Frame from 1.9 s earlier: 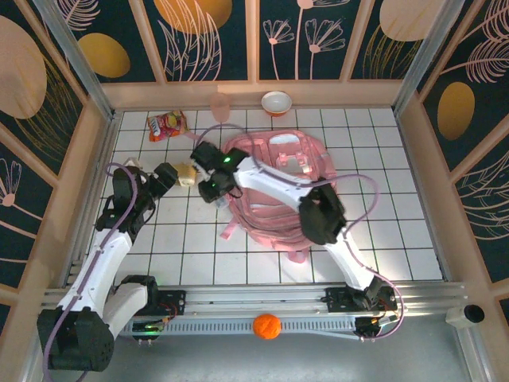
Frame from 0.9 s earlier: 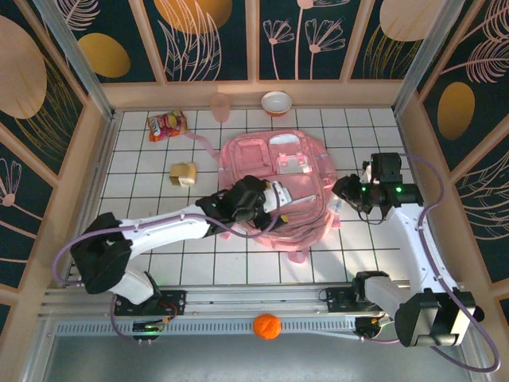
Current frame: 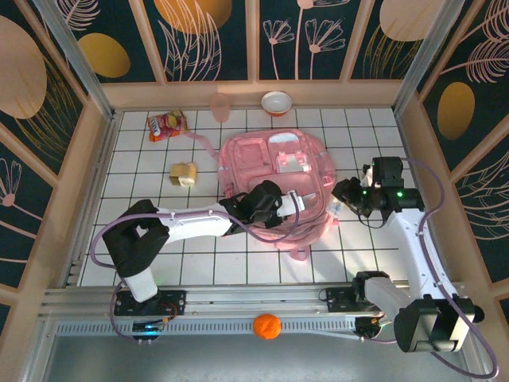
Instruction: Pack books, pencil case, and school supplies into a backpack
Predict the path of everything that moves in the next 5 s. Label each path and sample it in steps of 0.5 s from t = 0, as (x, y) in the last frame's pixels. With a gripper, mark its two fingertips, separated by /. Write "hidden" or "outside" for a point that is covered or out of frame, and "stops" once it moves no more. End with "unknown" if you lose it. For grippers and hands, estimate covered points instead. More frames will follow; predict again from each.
small clear and pink stationery case: (337, 204) (340, 208) (299, 203) (286, 194) (286, 192) hidden hidden hidden hidden hidden hidden
robot's left gripper: (288, 202)/(290, 207) (287, 170)/(287, 170) (285, 156)/(285, 157) (283, 155)/(284, 156) (282, 154)/(283, 155) (281, 186)/(281, 186) (259, 182)/(273, 198) (217, 166)/(231, 167) (222, 172)/(234, 172) (227, 183)/(235, 184) (228, 185)/(229, 185)
robot's right gripper: (334, 192)/(342, 197) (339, 197)/(346, 204) (296, 193)/(302, 200) (289, 181)/(298, 193) (301, 179)/(311, 191) (313, 174)/(323, 182) (306, 174)/(318, 179) (268, 196)/(282, 191) (267, 202)/(280, 197) stops

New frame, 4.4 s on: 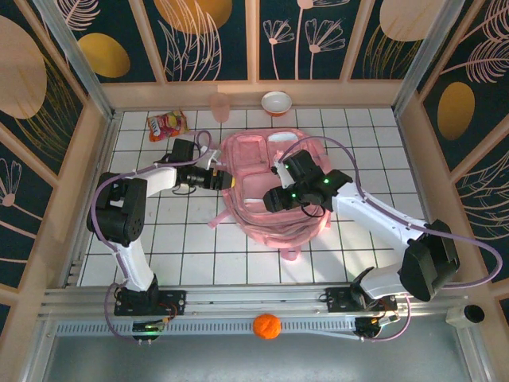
pink backpack: (275, 188) (275, 188) (273, 188) (269, 185) (260, 171) (258, 171) stops
robot's left gripper: (226, 182)/(235, 183) (229, 186)/(231, 186) (225, 189)/(225, 189) (220, 191)/(221, 191) (228, 197)/(228, 197) (228, 201)/(228, 201) (227, 200)/(227, 200) (227, 200)/(227, 201) (225, 202)/(226, 202) (232, 206)/(232, 206) (259, 218)/(259, 218)
robot's right gripper: (266, 202)/(279, 197) (266, 202)/(279, 197) (254, 214)/(270, 203) (251, 233)/(262, 218) (269, 210)/(275, 207) (265, 194)/(282, 194) (283, 193)/(291, 202) (283, 191)/(290, 201) (279, 193)/(284, 199) (281, 197)/(282, 198) (282, 194)/(282, 194)

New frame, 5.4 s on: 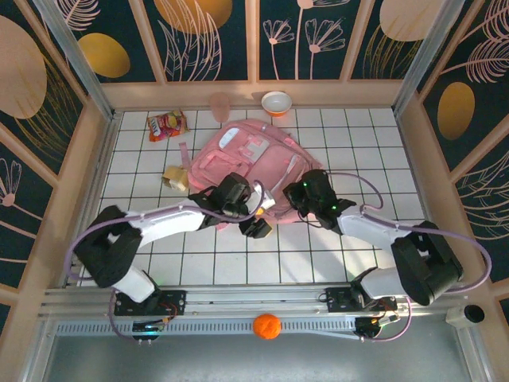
pink backpack: (254, 173) (254, 173) (255, 173) (257, 173) (260, 175) (263, 176) (265, 178) (264, 180) (260, 181) (254, 182) (249, 185)
robot's left gripper: (263, 213)/(272, 228) (255, 183)/(257, 206) (264, 180)/(262, 204) (265, 195)/(264, 204) (272, 182)/(272, 183) (273, 182)/(274, 183) (274, 181)/(274, 181) (275, 180)/(275, 180) (272, 187)/(272, 188) (264, 196)/(264, 201) (266, 203)/(264, 224)
robot's right gripper: (284, 190)/(285, 192) (290, 187)/(299, 193) (294, 191)/(302, 197) (294, 193)/(303, 199) (281, 209)/(291, 211) (277, 203)/(288, 204) (282, 196)/(282, 196) (295, 192)/(295, 192) (298, 196)/(298, 196) (288, 213)/(288, 213) (277, 220)/(277, 220)

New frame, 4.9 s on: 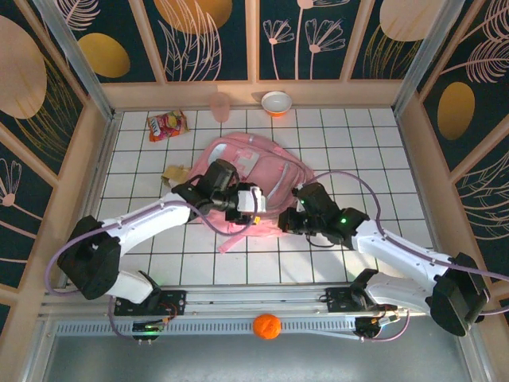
robot's left gripper: (260, 197)/(259, 217) (273, 214)/(273, 214) (273, 212)/(273, 212) (260, 227)/(260, 227) (231, 190)/(244, 201) (206, 210)/(219, 208) (220, 184)/(238, 185) (238, 181)/(248, 202) (264, 208)/(267, 230) (266, 212)/(266, 212) (261, 186)/(261, 186)
robot's right gripper: (278, 221)/(278, 221) (278, 220)/(278, 220) (296, 209)/(296, 209) (317, 195)/(317, 195) (301, 199)/(308, 201) (298, 215)/(305, 217) (287, 224)/(295, 227) (295, 203)/(304, 205) (295, 205)/(304, 207) (295, 207)/(304, 209) (280, 217)/(289, 217)

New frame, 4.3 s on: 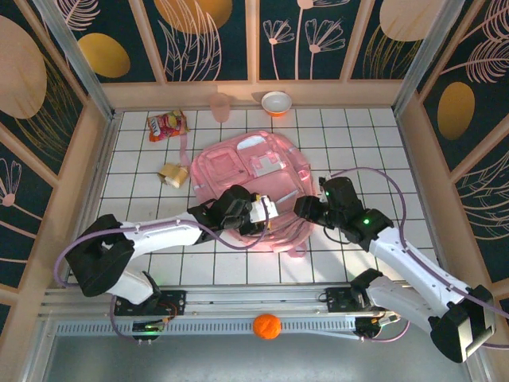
robot's left gripper: (263, 203)/(269, 222) (263, 196)/(264, 196) (255, 186)/(265, 200) (268, 200)/(276, 222) (269, 206)/(269, 206) (263, 184)/(264, 184) (265, 187)/(265, 187) (254, 176)/(266, 186) (255, 183)/(265, 191) (258, 185)/(259, 185) (258, 186)/(259, 186)
robot's right gripper: (295, 205)/(304, 207) (287, 214)/(296, 215) (283, 214)/(293, 217) (296, 206)/(305, 211) (297, 209)/(306, 213) (284, 202)/(292, 204) (278, 186)/(284, 193) (274, 183)/(274, 184) (273, 183)/(274, 184) (276, 192)/(283, 195) (261, 219)/(271, 220)

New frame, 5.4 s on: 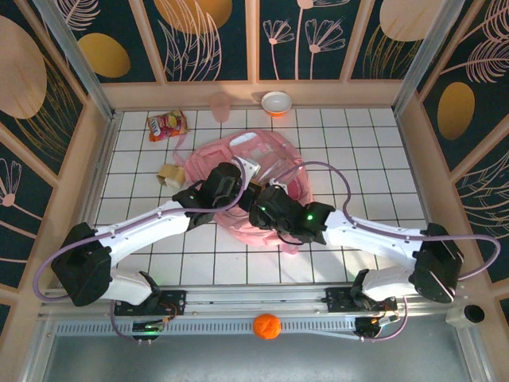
pink backpack: (251, 187) (248, 185) (246, 184) (245, 185) (244, 186) (244, 187) stops
robot's left gripper: (259, 185)/(259, 186) (258, 184)/(258, 184) (259, 181)/(259, 181) (260, 181)/(260, 182) (260, 183)/(260, 183) (263, 188)/(267, 192) (256, 199)/(263, 219) (262, 212)/(262, 213) stops
robot's right gripper: (252, 214)/(262, 214) (261, 214)/(264, 214) (270, 206)/(271, 206) (271, 206)/(275, 206) (273, 207)/(273, 207) (277, 206)/(277, 206) (270, 214)/(270, 214) (268, 214)/(268, 214) (268, 212)/(270, 212) (266, 213)/(270, 212) (281, 204)/(281, 204)

